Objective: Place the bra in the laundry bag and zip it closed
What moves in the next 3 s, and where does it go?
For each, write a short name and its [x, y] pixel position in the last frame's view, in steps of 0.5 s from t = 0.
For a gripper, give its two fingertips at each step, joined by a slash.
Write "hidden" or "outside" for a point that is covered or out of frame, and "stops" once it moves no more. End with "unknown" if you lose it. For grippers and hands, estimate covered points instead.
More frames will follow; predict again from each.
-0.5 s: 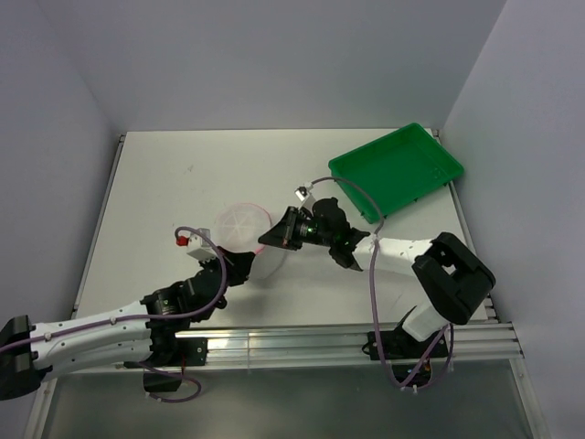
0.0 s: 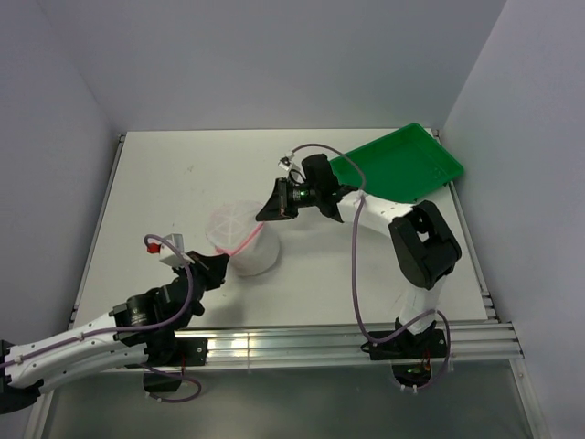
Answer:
white mesh laundry bag with pink zipper: [243, 238] [244, 239] [245, 240] [239, 238] [236, 227] stops
robot's left gripper: [227, 255]/[227, 255] [247, 254]/[247, 254] [255, 253]/[255, 253] [244, 256]/[244, 256] [227, 254]/[249, 250] [207, 234]/[233, 228] [170, 236]/[195, 229]
robot's right gripper: [258, 218]/[258, 218] [270, 237]/[282, 239] [259, 240]/[262, 241] [256, 226]/[256, 226] [253, 213]/[260, 215] [266, 198]/[289, 197] [345, 193]/[371, 187]

